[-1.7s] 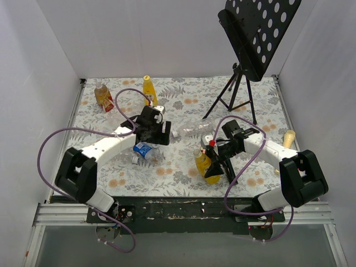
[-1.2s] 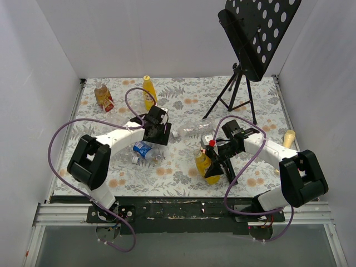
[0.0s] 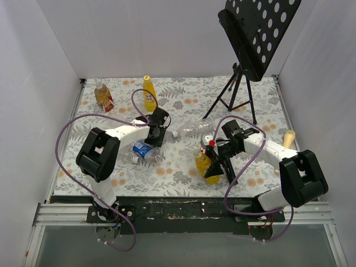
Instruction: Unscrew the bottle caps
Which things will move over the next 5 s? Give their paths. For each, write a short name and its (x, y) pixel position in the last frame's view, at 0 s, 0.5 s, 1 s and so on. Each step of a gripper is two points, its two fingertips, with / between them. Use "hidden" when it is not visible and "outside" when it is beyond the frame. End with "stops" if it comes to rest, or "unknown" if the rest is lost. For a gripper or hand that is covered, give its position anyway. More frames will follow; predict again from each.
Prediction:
robot's left gripper: (152, 144)/(157, 145) (157, 144)/(162, 145) (161, 142)/(166, 143) (159, 143)/(167, 144) (160, 145)/(165, 146) (144, 123)/(149, 123) (97, 120)/(102, 117) (98, 126)/(107, 120) (107, 114)/(121, 106) (183, 143)/(192, 152) (195, 150)/(203, 158)

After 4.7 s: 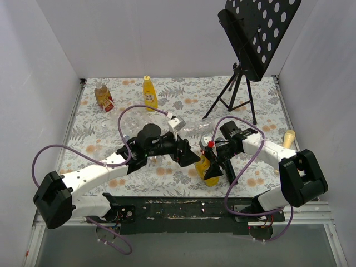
yellow juice bottle: (206, 169) (207, 170) (205, 171) (194, 175) (192, 171) (195, 169) (194, 170) (196, 170) (196, 170) (196, 171) (186, 168)
robot's left gripper: (190, 147)/(200, 158) (198, 153)/(201, 156) (196, 152)/(200, 155) (189, 155)/(193, 158) (190, 150)/(195, 153) (194, 147)/(198, 150) (190, 147)/(199, 153) (189, 151)/(200, 159) (192, 158)/(198, 162) (195, 159)/(199, 162) (184, 159)/(190, 164)
robot's right gripper: (203, 178)/(199, 168) (203, 178)/(200, 169) (202, 179)/(198, 169) (203, 180)/(197, 166) (201, 178)/(196, 165) (195, 176)/(192, 166) (193, 172)/(192, 170) (194, 173)/(194, 171) (195, 174)/(194, 172) (195, 175)/(194, 172) (197, 176)/(192, 165)

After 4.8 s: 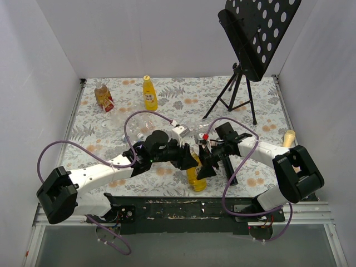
yellow juice bottle: (195, 171) (176, 165) (150, 146) (121, 130) (91, 113) (91, 110) (91, 108) (90, 106) stops
robot's left gripper: (193, 159)/(198, 163) (175, 154)/(182, 158) (151, 121)/(160, 123) (106, 103)/(115, 101) (78, 103)/(87, 99) (79, 102)/(86, 98) (78, 99)/(88, 94) (72, 99)/(89, 88) (78, 97)/(96, 86) (128, 115)/(141, 111) (138, 139)/(153, 140)
robot's right gripper: (196, 178)/(193, 170) (202, 170)/(198, 157) (204, 167)/(201, 154) (204, 166)/(201, 153) (204, 166)/(200, 153) (204, 167)/(200, 153) (204, 167)/(200, 154) (204, 167)/(200, 154) (204, 166)/(201, 152) (208, 164)/(207, 149) (195, 133)/(192, 117)

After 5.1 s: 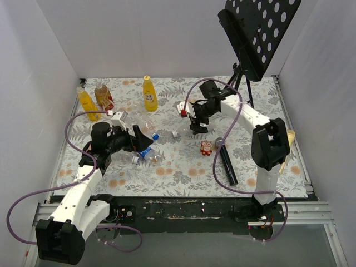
clear plastic bottle: (195, 129) (195, 130) (195, 130) (196, 135) (199, 140) (202, 145) (205, 150) (204, 151) stops
robot's left gripper: (138, 139)/(153, 140) (133, 135)/(149, 136) (134, 134)/(149, 137) (142, 133)/(154, 138) (153, 140)/(159, 146) (180, 139)/(190, 142) (184, 140)/(190, 141) (186, 142)/(190, 145) (188, 143)/(190, 148) (175, 136)/(186, 142) (181, 148)/(189, 149)
robot's right gripper: (193, 134)/(190, 119) (194, 140)/(190, 127) (192, 137)/(191, 130) (191, 138)/(189, 129) (199, 156)/(198, 148) (198, 159)/(196, 153) (198, 160)/(196, 154) stops

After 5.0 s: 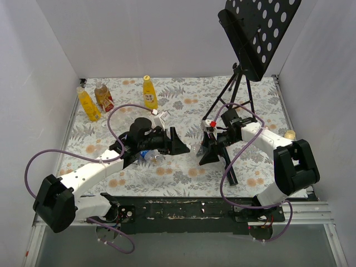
robot's left gripper: (181, 149)/(189, 149) (183, 147)/(189, 148) (184, 149)/(187, 151) (181, 154)/(182, 160) (169, 138)/(180, 153) (168, 145)/(179, 145) (174, 150)/(185, 144) (177, 151)/(189, 146) (181, 151)/(191, 147) (182, 150)/(188, 147) (183, 152)/(186, 153)

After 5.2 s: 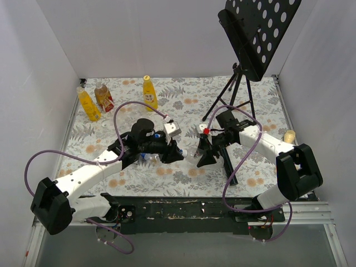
robot's left gripper: (182, 153)/(184, 158) (182, 152)/(185, 164) (176, 154)/(185, 155) (181, 152)/(187, 150) (184, 154)/(187, 153) (182, 153)/(185, 156) (181, 151)/(182, 158) (173, 137)/(184, 150) (177, 153)/(187, 152) (182, 154)/(188, 153) (180, 152)/(183, 156)

